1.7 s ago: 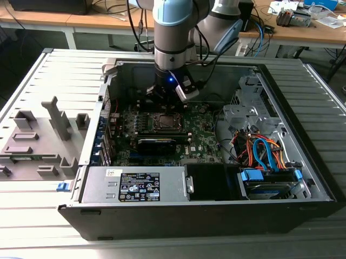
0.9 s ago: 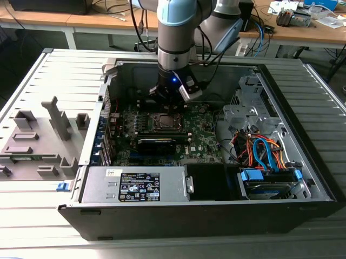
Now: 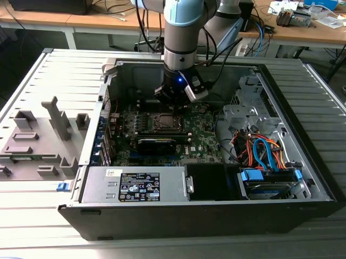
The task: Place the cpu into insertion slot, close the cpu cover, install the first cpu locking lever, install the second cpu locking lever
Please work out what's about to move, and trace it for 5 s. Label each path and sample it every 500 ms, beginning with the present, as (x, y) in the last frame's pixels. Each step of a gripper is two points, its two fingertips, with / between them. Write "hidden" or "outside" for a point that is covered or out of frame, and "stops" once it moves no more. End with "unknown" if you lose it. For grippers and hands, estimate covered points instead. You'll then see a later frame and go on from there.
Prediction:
gripper: (176, 115)/(175, 115) (176, 113)/(176, 113) (173, 112)/(172, 112) (166, 112)/(166, 112) (164, 111)/(164, 111) (164, 110)/(164, 110) (159, 107)/(158, 107) (159, 107)/(158, 107) (159, 109)/(159, 109) (160, 110)/(160, 110) (163, 111)/(163, 111)

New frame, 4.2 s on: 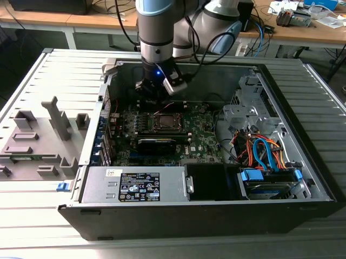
gripper: (159, 109)/(159, 109) (161, 110)/(161, 110) (164, 111)/(164, 111) (167, 112)/(167, 112) (170, 113)/(170, 113) (172, 114)/(171, 114) (172, 114)/(172, 114) (172, 113)/(172, 113) (173, 111)/(172, 111) (173, 111)/(173, 111) (173, 115)/(173, 115)

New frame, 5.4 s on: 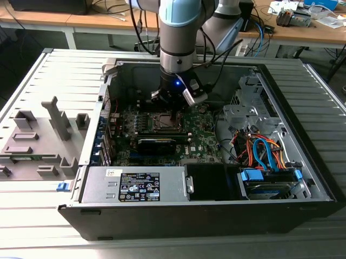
gripper: (173, 119)/(173, 119) (174, 124)/(174, 124) (174, 127)/(174, 127) (174, 127)/(174, 127) (174, 125)/(174, 125) (174, 124)/(174, 124) (174, 124)/(174, 124) (175, 122)/(174, 122) (175, 118)/(175, 118) (175, 116)/(175, 116) (175, 115)/(175, 115)

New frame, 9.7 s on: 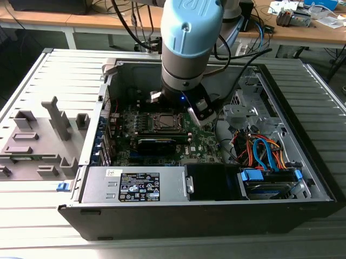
gripper: (176, 112)/(176, 112) (176, 109)/(176, 109) (176, 113)/(176, 113) (172, 114)/(172, 114) (170, 120)/(170, 120) (167, 123)/(167, 123) (162, 125)/(162, 125) (160, 129)/(160, 129) (159, 129)/(159, 129) (158, 128)/(157, 128) (156, 129)/(156, 129)

